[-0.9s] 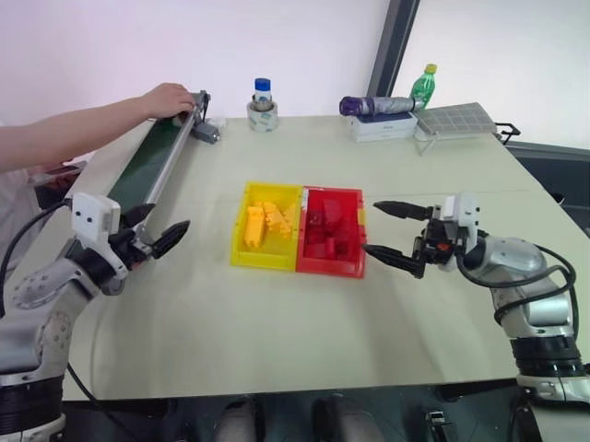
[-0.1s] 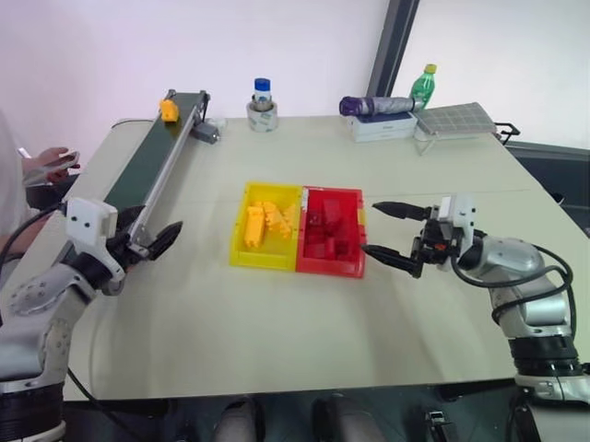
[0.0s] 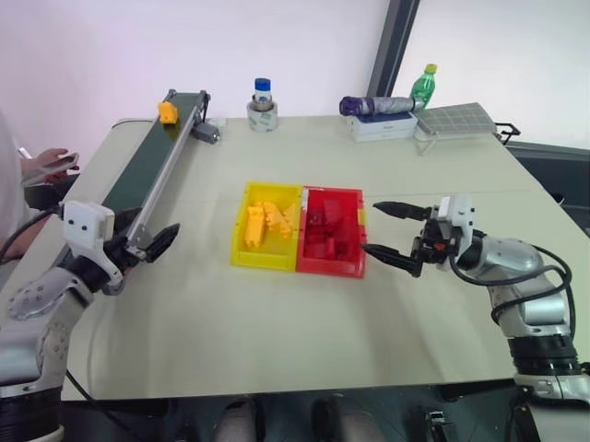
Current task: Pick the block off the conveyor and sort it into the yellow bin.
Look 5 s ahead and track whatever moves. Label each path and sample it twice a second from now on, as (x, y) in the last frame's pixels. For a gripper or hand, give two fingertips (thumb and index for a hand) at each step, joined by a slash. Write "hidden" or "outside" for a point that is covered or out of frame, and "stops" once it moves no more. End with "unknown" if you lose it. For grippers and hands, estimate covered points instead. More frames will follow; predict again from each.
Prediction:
yellow toy block: (168, 112) (162, 123) (156, 135) (145, 148) (139, 162) (124, 181) (115, 192) (150, 179) (266, 193) (271, 224) (274, 243)
left gripper: (142, 208)/(180, 224) (124, 203)/(166, 217) (77, 222)/(126, 232) (55, 237)/(104, 240) (61, 235)/(106, 237) (92, 203)/(132, 206) (106, 191)/(133, 195) (142, 180)/(164, 184) (250, 187)/(270, 198) (210, 199)/(236, 215) (185, 206)/(216, 225)
right gripper: (372, 205)/(360, 245) (372, 205)/(360, 243) (370, 207)/(360, 245) (367, 209)/(356, 249) (366, 210)/(356, 250) (362, 211)/(351, 251) (363, 216)/(351, 256) (365, 216)/(352, 255) (368, 213)/(354, 253) (371, 213)/(357, 254) (372, 214)/(360, 254)
human hand: (67, 150)/(73, 158) (67, 153)/(71, 161) (68, 154)/(71, 162) (65, 155)/(68, 164) (69, 154)/(71, 163) (64, 157)/(66, 165) (64, 157)/(65, 167) outside (65, 159)/(66, 168) stops

